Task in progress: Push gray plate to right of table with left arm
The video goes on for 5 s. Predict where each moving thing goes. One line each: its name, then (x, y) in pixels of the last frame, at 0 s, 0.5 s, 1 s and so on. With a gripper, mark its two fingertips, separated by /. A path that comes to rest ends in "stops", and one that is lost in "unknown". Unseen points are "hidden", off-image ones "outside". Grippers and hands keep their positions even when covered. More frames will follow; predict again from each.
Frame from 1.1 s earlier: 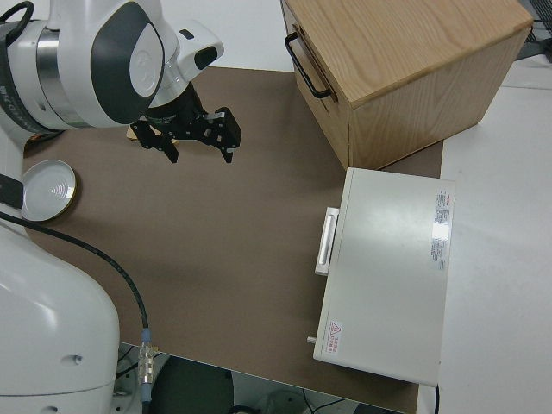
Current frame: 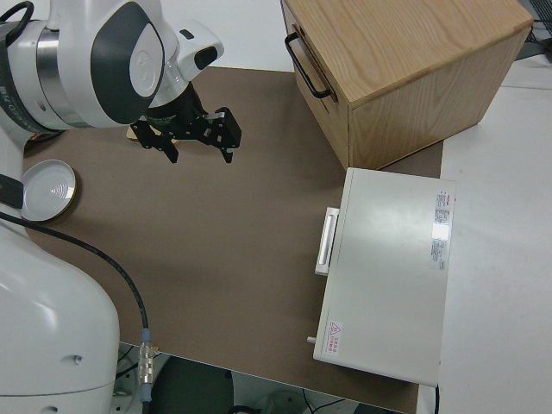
gray plate: (47, 191) (47, 191) (47, 191) (47, 191) (47, 191) (47, 191) (47, 191) (48, 193) (50, 196) (56, 199) (79, 207)
left gripper: outside outside outside outside outside outside (25, 197)/(28, 197) (26, 197)/(29, 197) (27, 197)/(29, 197) (31, 199)/(34, 199) (52, 208)/(55, 208)

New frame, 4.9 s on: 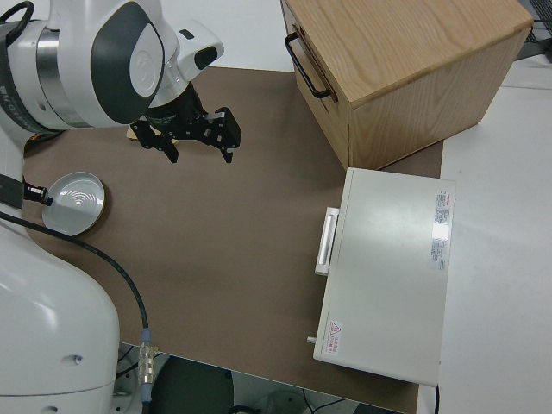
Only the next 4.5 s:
gray plate: (73, 204) (112, 226) (138, 232) (160, 234) (174, 234) stops
left gripper: (47, 204)/(50, 204) (84, 228)/(87, 228) (108, 235)/(111, 235) (130, 239)/(132, 239) (133, 237)/(140, 237) (110, 228)/(128, 228) (88, 218)/(116, 219) (48, 203)/(80, 204) (18, 191)/(48, 191) outside

